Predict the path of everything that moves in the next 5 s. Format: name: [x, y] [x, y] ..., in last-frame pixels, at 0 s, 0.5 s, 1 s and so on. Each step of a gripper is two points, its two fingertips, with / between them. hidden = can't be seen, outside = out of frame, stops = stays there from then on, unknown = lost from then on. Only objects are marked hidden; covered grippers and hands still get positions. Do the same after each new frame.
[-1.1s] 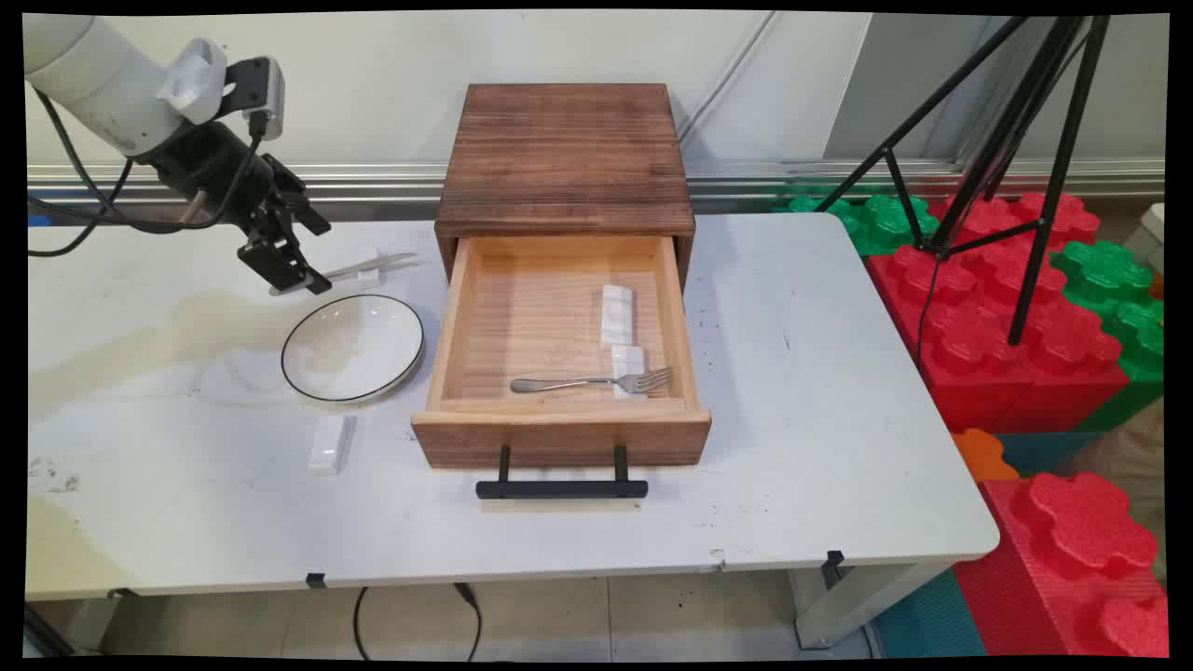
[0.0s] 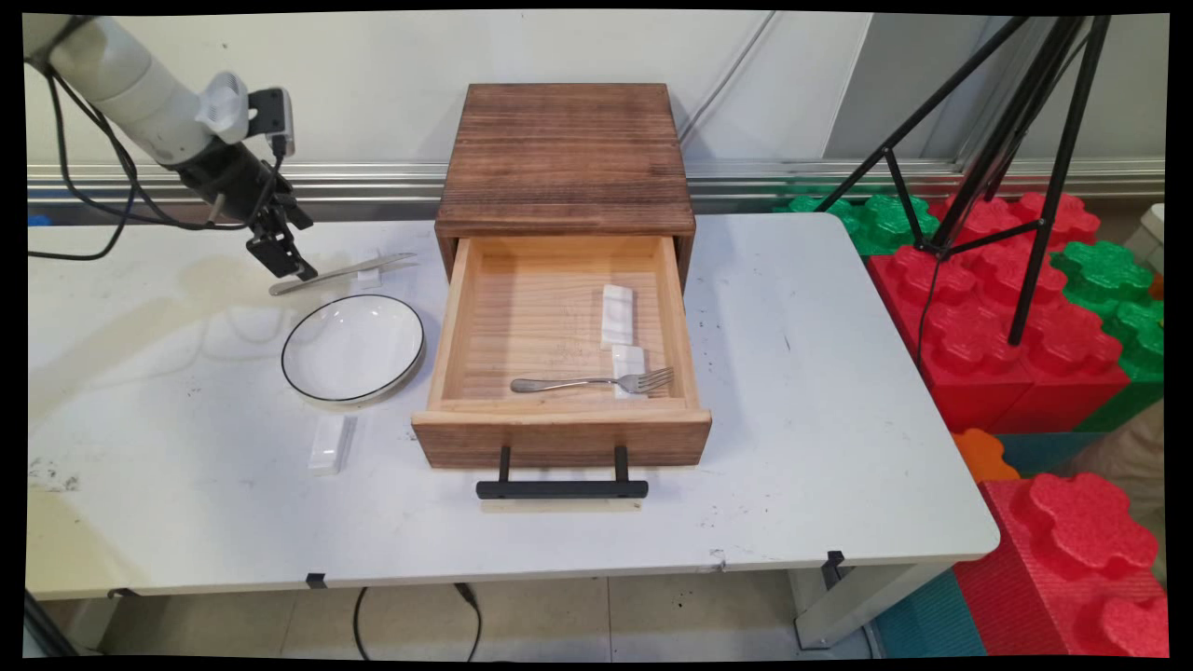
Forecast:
silver table knife: [343, 272] [343, 272] [343, 272] [343, 272] [343, 272] [341, 272] [331, 267] [330, 256] [336, 242] [342, 228] [397, 226]
black robot gripper: [309, 276]/[309, 224] [315, 284]/[314, 235] [324, 291]/[322, 242] [332, 292]/[331, 247] [339, 283]/[339, 268] [337, 281]/[338, 270] [327, 277]/[328, 266] [326, 266]/[326, 254] [332, 253]/[332, 240] [338, 239]/[338, 226] [389, 240]/[389, 225]

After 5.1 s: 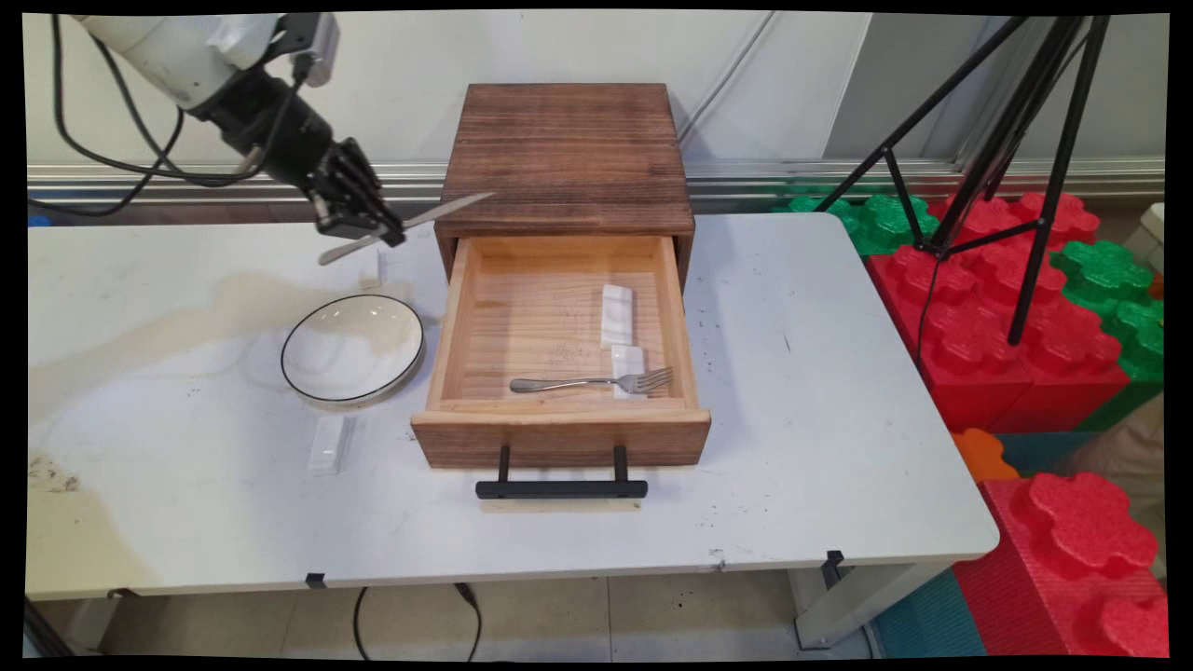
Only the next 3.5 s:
silver table knife: [406, 226] [474, 232] [514, 253] [552, 275] [578, 293] [574, 303] [570, 312] [567, 319]
black robot gripper: [397, 240]/[397, 226] [463, 247]/[463, 232] [503, 267]/[503, 253] [541, 287]/[541, 274] [567, 305]/[568, 289] [563, 317]/[564, 288] [558, 329]/[560, 287] [555, 337]/[557, 287]

